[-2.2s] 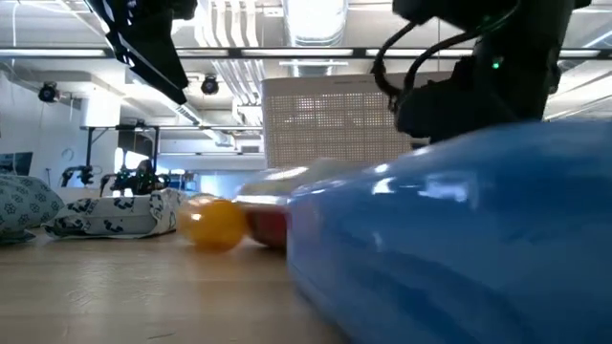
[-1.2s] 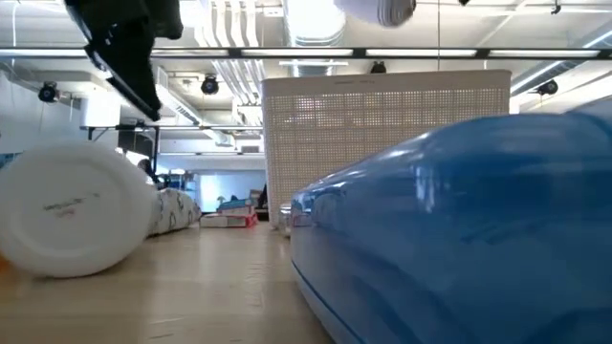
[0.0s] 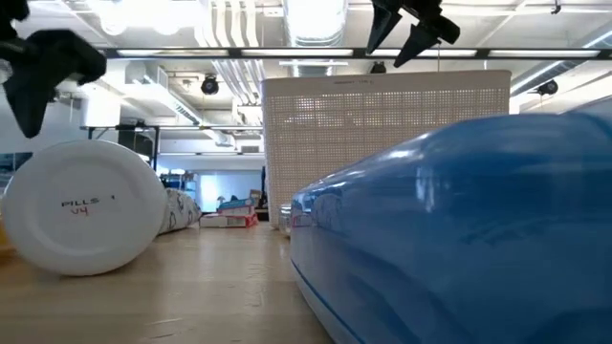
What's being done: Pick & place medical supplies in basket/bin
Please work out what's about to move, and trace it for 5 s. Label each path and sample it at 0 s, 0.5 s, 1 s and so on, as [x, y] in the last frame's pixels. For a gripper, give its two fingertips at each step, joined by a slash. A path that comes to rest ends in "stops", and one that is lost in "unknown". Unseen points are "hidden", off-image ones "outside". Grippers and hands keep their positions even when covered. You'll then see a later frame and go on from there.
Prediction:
orange pill bottle: [2, 226] hidden hidden [55, 161] [180, 70] [291, 47] hidden hidden hidden hidden hidden
large white pill bottle: [85, 207] [62, 208] [90, 208] [102, 208] [84, 208] [73, 208] [94, 208] [85, 208] [78, 208] [85, 208] [90, 208]
white perforated basket: [386, 150] [386, 150] [386, 150] [386, 150] [392, 150] [402, 151] stops
robot's left gripper: [23, 127]/outside [42, 172]/outside [26, 239]/outside [38, 185]/outside [183, 95]/[168, 105] [284, 58]/[286, 64] [340, 85]/[346, 90] [295, 44]/[302, 46] [217, 51]/[226, 47] [168, 69]/[179, 56] [169, 74]/[181, 61]
robot's right gripper: [370, 54]/[394, 67] [373, 60]/[397, 70] [377, 63]/[400, 72] [377, 61]/[400, 71] [377, 56]/[395, 64] [400, 58]/[419, 63] [417, 54]/[436, 56] [419, 64]/[439, 61] [414, 19]/[426, 41] [435, 141]/[448, 144] [404, 224]/[404, 204]

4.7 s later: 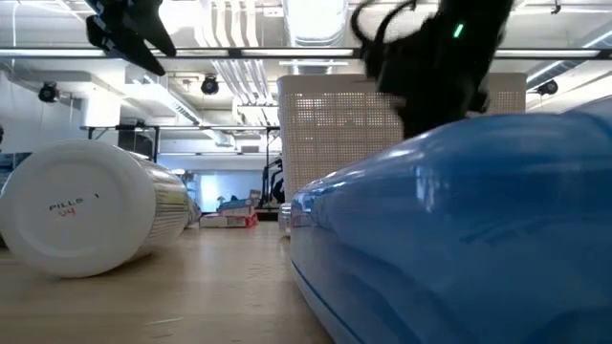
small white bottle: [300, 221] [300, 221] [300, 221] [293, 221] [285, 221] [279, 222] stops
robot's left gripper: [165, 69]/[176, 54] [171, 78]/[183, 66] [173, 78]/[185, 66] [173, 78]/[185, 66] [173, 78]/[185, 66] [173, 78]/[184, 66] [172, 78]/[183, 67] [174, 77]/[184, 67] [176, 88]/[187, 78] [199, 128]/[212, 119] [205, 117]/[223, 105]
robot's right gripper: [410, 183]/[425, 175] [392, 222]/[392, 202] [370, 227]/[379, 215] [395, 238]/[399, 234] [359, 189]/[376, 192] [382, 232]/[400, 225] [383, 230]/[393, 229] [327, 21]/[334, 29] [353, 45]/[375, 58] [361, 54]/[387, 68] [382, 52]/[415, 68]

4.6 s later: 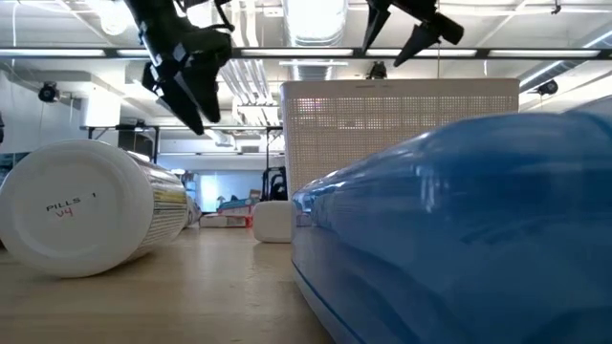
small white bottle: [279, 222] [279, 222] [279, 222] [275, 220] [266, 216] [264, 215] [262, 55] hidden hidden hidden hidden
robot's left gripper: [203, 130]/[217, 121] [200, 120]/[220, 106] [231, 175]/[266, 160] [271, 189]/[311, 188] [246, 223]/[288, 226] [260, 226]/[285, 229] [262, 75]/[278, 69] [317, 40]/[330, 34] [305, 44]/[329, 28] [189, 84]/[220, 79] [118, 141]/[154, 143]
robot's right gripper: [365, 52]/[393, 66] [388, 50]/[421, 65] [400, 8]/[426, 23] [416, 6]/[440, 17] [423, 15]/[446, 23] [423, 15]/[447, 23] [424, 20]/[447, 26] [427, 26]/[450, 32] [448, 14]/[472, 24] [441, 24]/[465, 33] [439, 38]/[461, 46]

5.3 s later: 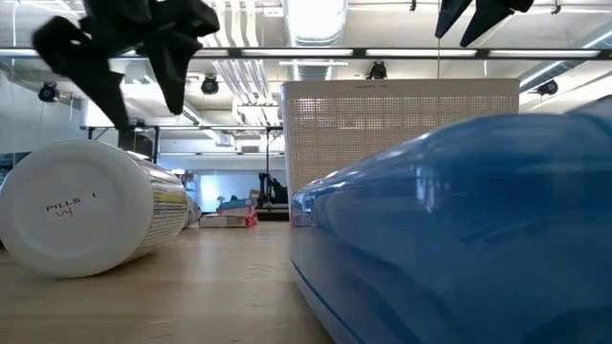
large white pill bottle: [89, 208] [89, 208] [146, 208] [169, 128] hidden hidden hidden hidden hidden hidden hidden
robot's left gripper: [131, 129]/[176, 115] [97, 175]/[176, 148] [124, 227]/[200, 208] [190, 92]/[225, 75] outside [309, 42]/[333, 28] [228, 51]/[254, 48] [202, 139]/[228, 145] [261, 108]/[272, 84] [240, 123]/[278, 60] [173, 161]/[254, 46]
robot's right gripper: [439, 38]/[461, 46] [439, 38]/[461, 47] [440, 39]/[461, 46] [440, 40]/[461, 47] [440, 40]/[463, 48] [450, 44]/[472, 51] [457, 48]/[478, 54] [471, 58]/[490, 65] outside/[585, 44] outside outside

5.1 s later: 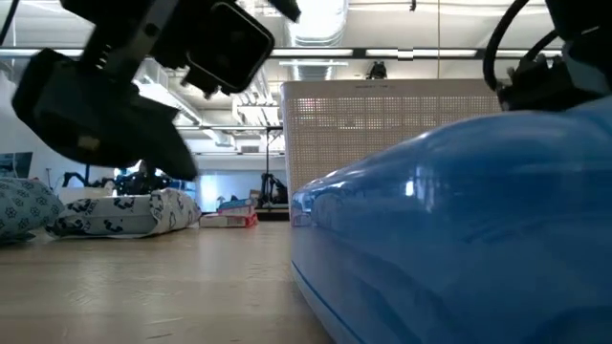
blue first aid kit: [463, 233] [451, 225] [483, 201] [509, 166] [478, 88] [421, 2] hidden hidden hidden hidden hidden
white pack with recycling symbols: [123, 214] [123, 214] [123, 214] [123, 214] [123, 214] [123, 214] [123, 214] [123, 214] [124, 214] [129, 214] [141, 215]
robot's left gripper: [198, 161]/[288, 28] outside/[396, 248] outside/[416, 259] [376, 290]/[451, 214] [379, 139]/[427, 60] [213, 103]/[253, 49] [129, 105]/[166, 102] [97, 146]/[135, 145] [77, 204]/[122, 183] [96, 223]/[136, 196] [102, 232]/[140, 202]
robot's right gripper: outside outside [585, 60]/[600, 188] [525, 88]/[535, 174] [491, 5]/[491, 45] outside [403, 23]/[420, 28] outside/[436, 22] outside [254, 63]/[287, 113] [173, 138]/[206, 174]

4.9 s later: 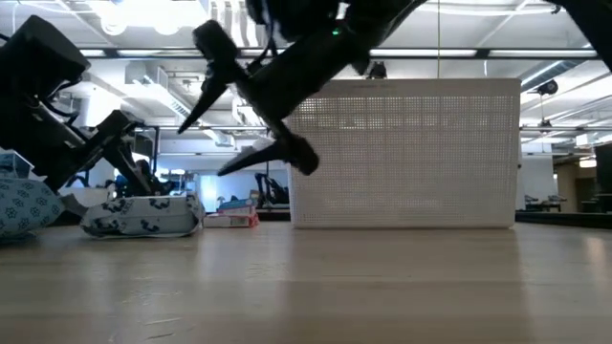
white pack with recycling symbols: [142, 215] [141, 215] [143, 214] [158, 208] [172, 201] [201, 147] [240, 61] [263, 10] hidden hidden hidden
small red and white box: [230, 221] [230, 221] [232, 221] [238, 221] [243, 221] stops
robot's left gripper: [103, 231]/[140, 201] [105, 231]/[142, 201] [112, 232]/[147, 203] [132, 222]/[164, 192] [178, 195]/[204, 164] [206, 148]/[218, 130] [234, 58]/[239, 44] outside [342, 58]/[361, 45] [222, 84]/[240, 75] [238, 156]/[238, 156]
robot's right gripper: [184, 130]/[219, 168] [170, 176]/[199, 200] [177, 201]/[205, 223] [187, 219]/[217, 238] [178, 213]/[209, 233] [208, 174]/[236, 186] [282, 72]/[294, 91] outside/[380, 1] [415, 15]/[427, 36] [408, 44]/[422, 59] [394, 44]/[410, 61]

